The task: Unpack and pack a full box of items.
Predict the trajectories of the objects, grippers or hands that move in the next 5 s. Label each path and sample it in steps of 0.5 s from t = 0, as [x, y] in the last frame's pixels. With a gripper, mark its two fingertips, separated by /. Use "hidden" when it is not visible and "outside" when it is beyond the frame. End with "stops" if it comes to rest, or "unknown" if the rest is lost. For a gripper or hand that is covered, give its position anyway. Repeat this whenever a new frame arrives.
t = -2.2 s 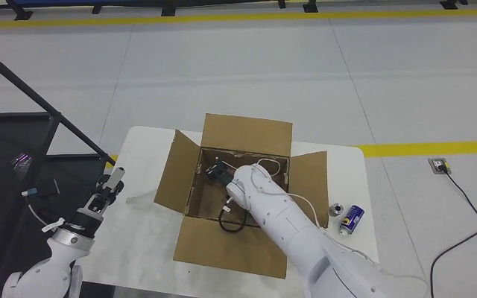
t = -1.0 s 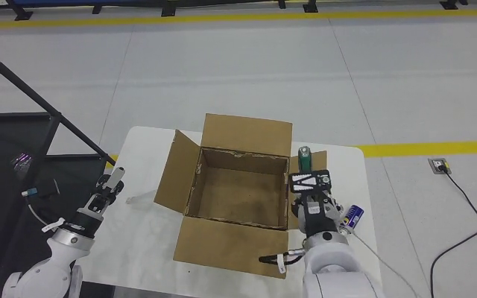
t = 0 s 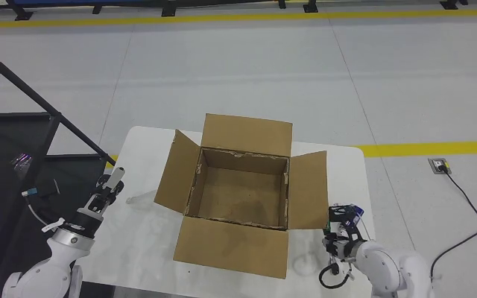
robot's left gripper: [114, 177]/[121, 169] [114, 177]/[121, 169] [114, 177]/[121, 169] [114, 177]/[121, 169] [116, 179]/[125, 171] [119, 181]/[129, 174] [116, 182]/[124, 174] [117, 183]/[124, 176] [124, 181]/[132, 175] [130, 180]/[139, 173] [127, 178]/[135, 170]
robot's right gripper: [324, 240]/[328, 240] [323, 245]/[326, 244] [317, 242]/[333, 242] [330, 219]/[372, 217] [325, 210]/[364, 206] [302, 182]/[329, 182] [291, 181]/[318, 180] [292, 180]/[320, 176] [320, 227]/[356, 216] [309, 250]/[350, 239] [315, 242]/[339, 238]

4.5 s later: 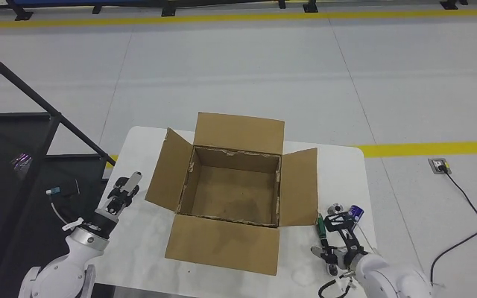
green-handled ratchet wrench: [326, 244] [326, 244] [326, 244] [326, 244] [341, 220] [314, 148] hidden hidden hidden [237, 194] [237, 194]
robot's left gripper: [130, 180]/[139, 173] [127, 178]/[135, 170] [125, 178]/[131, 170] [122, 179]/[128, 171] [121, 179]/[127, 171] [114, 182]/[118, 174] [100, 184]/[101, 175] [101, 182]/[103, 173] [101, 181]/[104, 171] [107, 179]/[111, 170] [113, 180]/[117, 171]
robot's right gripper: [309, 250]/[350, 239] [315, 242]/[339, 238] [315, 243]/[334, 240] [321, 242]/[325, 242] [338, 214]/[339, 214] [311, 146]/[313, 146] [218, 172]/[219, 171] [231, 189]/[232, 188] [227, 196]/[242, 183] [205, 187]/[231, 166] [244, 184]/[286, 163]

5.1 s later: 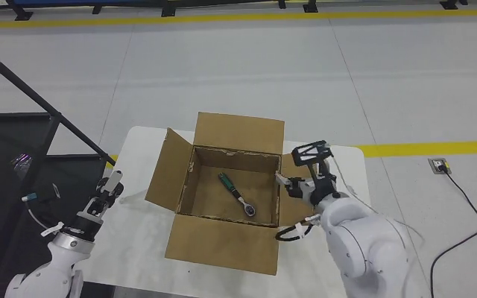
silver metal socket: hidden hidden [336, 210] [337, 207] [346, 186] [319, 178] [268, 181] hidden hidden hidden hidden
blue spray can: hidden hidden [360, 230] [371, 242] [383, 248] hidden hidden hidden hidden hidden hidden
robot's left gripper: [114, 180]/[119, 172] [123, 180]/[131, 173] [121, 182]/[129, 174] [122, 182]/[130, 173] [129, 183]/[129, 174] [118, 178]/[117, 170] [116, 180]/[114, 170] [113, 181]/[111, 171] [115, 182]/[114, 172] stops
robot's right gripper: [272, 177]/[321, 163] [327, 197]/[369, 200] [320, 207]/[351, 210] [328, 207]/[340, 208] [358, 180]/[366, 182] [316, 168]/[324, 168] [256, 170]/[264, 167] [238, 190]/[244, 186] [244, 189]/[250, 186] [240, 191]/[254, 185] [232, 188]/[250, 179]

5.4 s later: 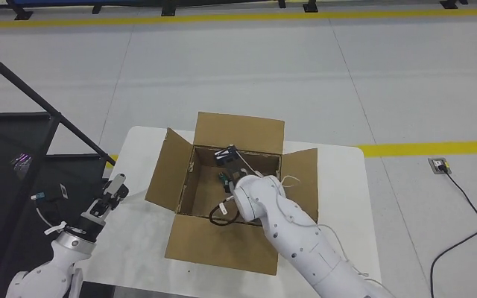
robot's left gripper: [120, 184]/[122, 175] [120, 184]/[123, 175] [120, 185]/[124, 176] [119, 185]/[124, 176] [146, 189]/[159, 186] [147, 190]/[161, 190] [152, 192]/[166, 192] [175, 195]/[191, 198] [193, 199]/[213, 200] [182, 192]/[200, 192] [148, 219]/[160, 218]
robot's right gripper: [224, 183]/[243, 175] [215, 193]/[252, 175] [223, 193]/[266, 177] [223, 193]/[266, 178] [234, 179]/[274, 169] [233, 181]/[273, 171] [232, 184]/[271, 172] [264, 179]/[294, 171] [310, 187]/[325, 189] [274, 195]/[280, 182] [230, 181]/[246, 175]

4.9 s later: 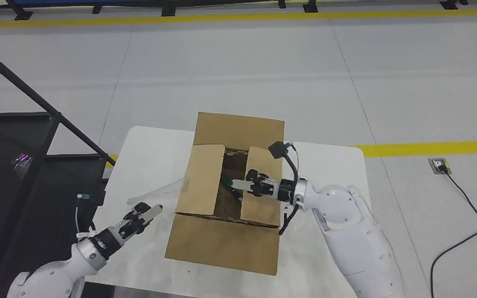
cardboard box: [231, 191] [231, 191] [230, 189] [231, 179] [232, 177] [232, 179] [231, 184] [231, 189] stops
robot's left gripper: [149, 207]/[161, 206] [158, 257]/[167, 257] [168, 251]/[159, 257] [179, 229]/[167, 233] [190, 199]/[187, 195] [195, 194]/[200, 187] [199, 189]/[208, 182] [205, 185]/[218, 179] [204, 182]/[218, 172] [168, 170]/[172, 156] [160, 175]/[163, 161]
robot's right gripper: [232, 183]/[248, 176] [228, 178]/[245, 174] [235, 176]/[251, 167] [260, 154]/[277, 153] [277, 124]/[295, 137] [275, 121]/[283, 134] [284, 132]/[277, 135] [267, 156]/[268, 163] [255, 164]/[262, 174] [256, 171]/[262, 182] [256, 171]/[262, 182]

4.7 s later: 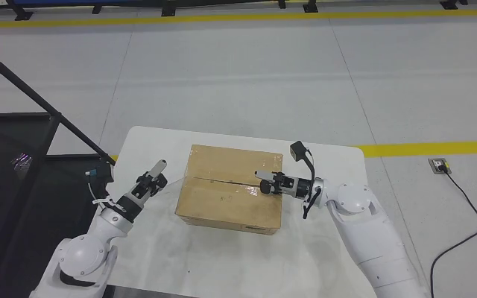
clear tape strip: [157, 192] [157, 192] [157, 192] [146, 185] [133, 169] [143, 158] [163, 149] [199, 159] [227, 173] [227, 178] [227, 179]
robot's left gripper: [160, 175]/[164, 160] [157, 185]/[147, 168] [158, 206]/[141, 186] [157, 184]/[139, 166] [140, 164]/[120, 151] [152, 158]/[143, 146] [166, 155]/[163, 145] [184, 157]/[189, 148] [200, 162]/[210, 154] [179, 157]/[171, 146] [203, 173]/[206, 160]
robot's right gripper: [256, 171]/[262, 182] [256, 171]/[262, 182] [256, 171]/[262, 182] [256, 171]/[262, 182] [256, 171]/[262, 182] [260, 169]/[264, 178] [273, 178]/[271, 179] [279, 181]/[275, 182] [281, 182]/[277, 184] [279, 183]/[274, 181] [272, 200]/[269, 193]

